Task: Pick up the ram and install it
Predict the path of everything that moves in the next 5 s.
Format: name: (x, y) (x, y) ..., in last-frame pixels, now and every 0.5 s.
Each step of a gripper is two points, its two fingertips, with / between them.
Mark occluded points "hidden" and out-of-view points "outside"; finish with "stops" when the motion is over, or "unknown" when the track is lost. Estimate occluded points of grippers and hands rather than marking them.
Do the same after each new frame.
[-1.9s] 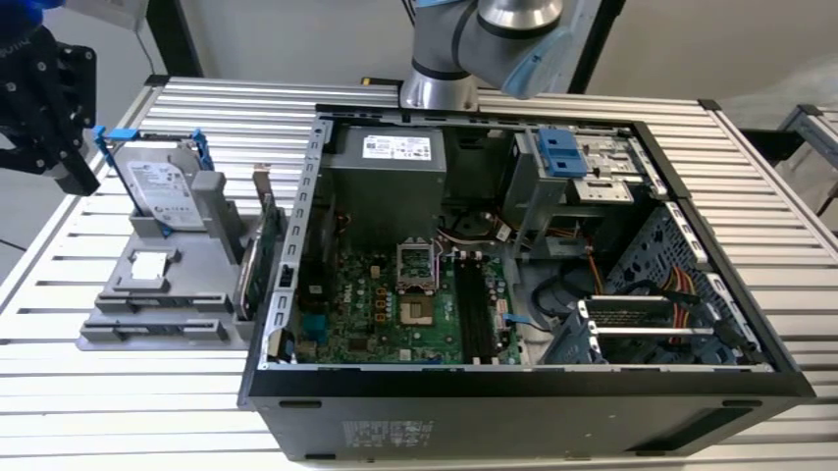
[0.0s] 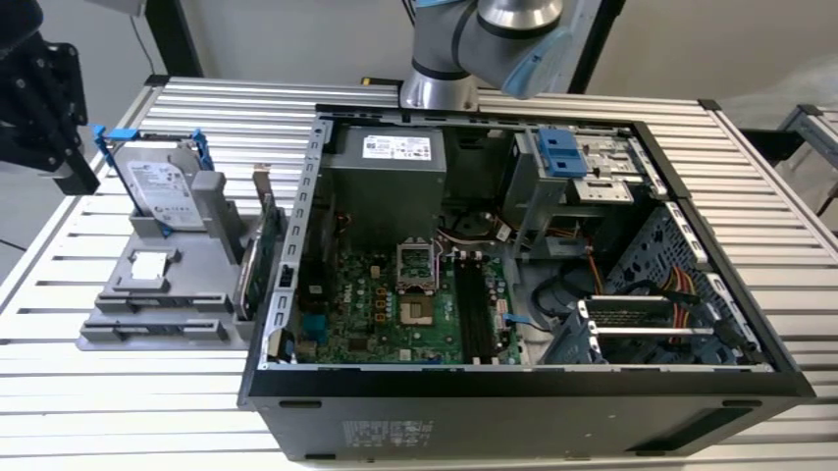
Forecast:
gripper: (84, 187)/(84, 187) (84, 187)/(84, 187) (84, 187)/(84, 187) (84, 187)/(84, 187) (92, 141)/(57, 215) (92, 141)/(57, 215) (92, 141)/(57, 215) (93, 141)/(57, 215) (96, 144)/(57, 218) stops

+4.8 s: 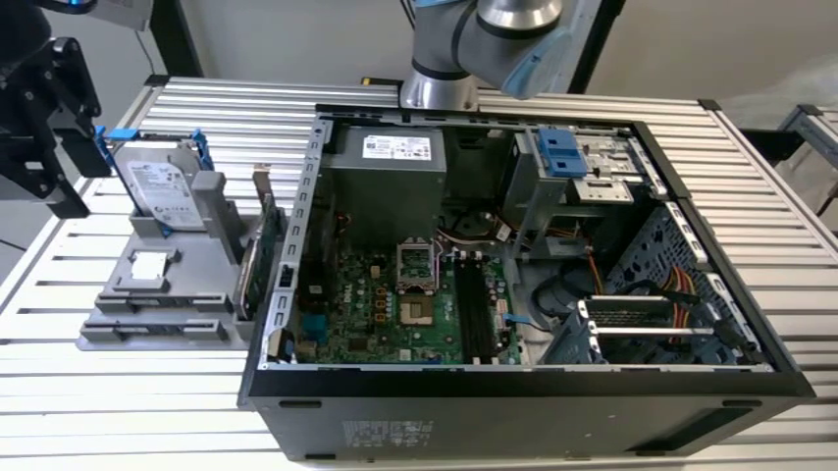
gripper: (100, 148)/(59, 221) (101, 150)/(61, 223) (103, 154)/(64, 226) (105, 157)/(67, 230) (107, 161)/(69, 233) (109, 164)/(72, 237) (111, 167)/(74, 240) (112, 170)/(76, 243) (114, 173)/(78, 245) stops

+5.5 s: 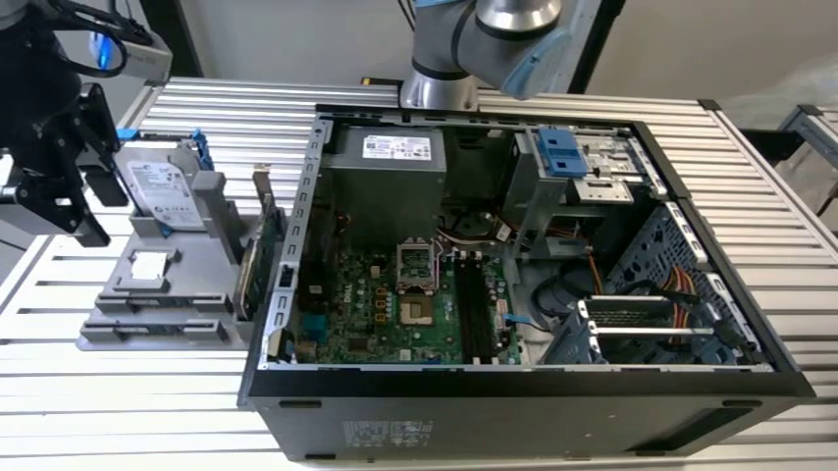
gripper: (117, 179)/(83, 251) (119, 181)/(85, 253) (120, 184)/(86, 255) (121, 186)/(88, 257) (122, 188)/(89, 259) (123, 190)/(91, 261) (124, 192)/(92, 263) (125, 193)/(94, 265) (126, 195)/(95, 267) stops

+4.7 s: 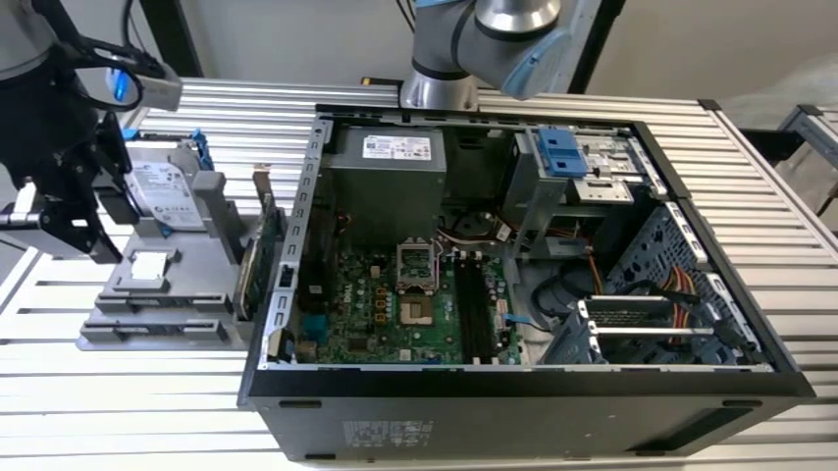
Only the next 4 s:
gripper: (128, 198)/(97, 269) (129, 201)/(99, 272) (131, 204)/(101, 275) (132, 205)/(101, 276) (132, 205)/(102, 276) (132, 205)/(102, 276) (131, 210)/(100, 282) (128, 220)/(98, 294) (129, 231)/(99, 306)

